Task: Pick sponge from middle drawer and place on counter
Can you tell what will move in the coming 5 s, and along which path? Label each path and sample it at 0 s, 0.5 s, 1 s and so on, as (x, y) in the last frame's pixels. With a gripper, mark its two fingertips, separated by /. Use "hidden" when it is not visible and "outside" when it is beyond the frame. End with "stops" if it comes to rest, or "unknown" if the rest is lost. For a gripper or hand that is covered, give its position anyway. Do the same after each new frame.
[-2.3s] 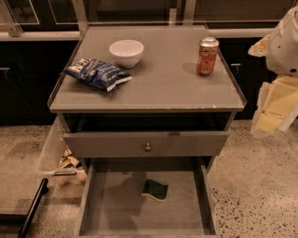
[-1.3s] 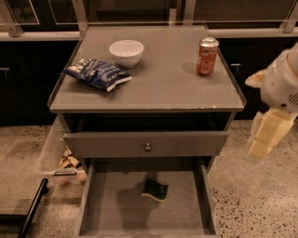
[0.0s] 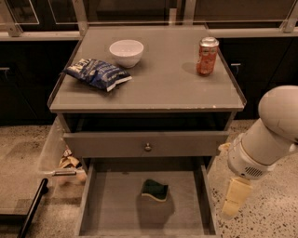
robot gripper with yellow fingers: (219, 148)/(225, 217) (209, 159)/(214, 224) (199, 168)/(203, 228) (193, 174)/(196, 229) (189, 176)/(192, 231) (184, 177)/(181, 228) (178, 179)/(172, 227) (176, 177)/(169, 225) (169, 172)/(162, 218) (166, 171)/(157, 216) (163, 171)/(153, 215)

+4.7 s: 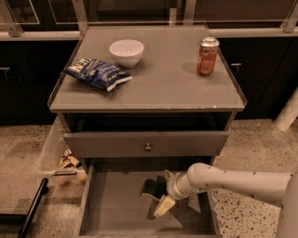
robot gripper with yellow fingers: (165, 171)/(156, 216) (162, 171)/(153, 215) (160, 171)/(151, 214) (156, 177)/(150, 206) (153, 181)/(149, 201) (153, 182)/(149, 198) (153, 181)/(149, 197) (153, 181)/(149, 197) (152, 183)/(149, 200) (155, 181)/(150, 207) (162, 174)/(153, 218)

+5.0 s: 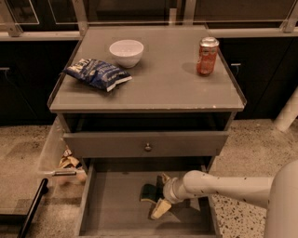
green and yellow sponge: (153, 193) (153, 193) (153, 193) (153, 193) (153, 193) (156, 193) (160, 191) (163, 182) (164, 170) (163, 170) (157, 160)
robot gripper with yellow fingers: (162, 174)/(153, 218) (159, 177)/(151, 213) (157, 182)/(151, 207) (156, 184)/(151, 203) (156, 184)/(151, 203) (159, 184)/(154, 203) (163, 180)/(158, 201) (165, 171)/(161, 193) (165, 159)/(163, 182) (164, 158)/(162, 182) (158, 146)/(157, 173)

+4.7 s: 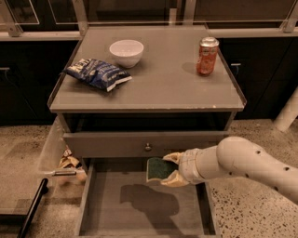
green and yellow sponge: (162, 171) (155, 154) (149, 132) (146, 115) (146, 98) (149, 84) (154, 77) (158, 71) stops
robot gripper with yellow fingers: (163, 158)/(161, 183) (156, 139)/(155, 168) (150, 115)/(151, 146) (147, 97)/(147, 129) (146, 81)/(147, 112) (150, 70)/(149, 98) (157, 65)/(153, 90) (162, 60)/(156, 83) (162, 59)/(156, 82) (161, 60)/(155, 83) (160, 60)/(154, 85)

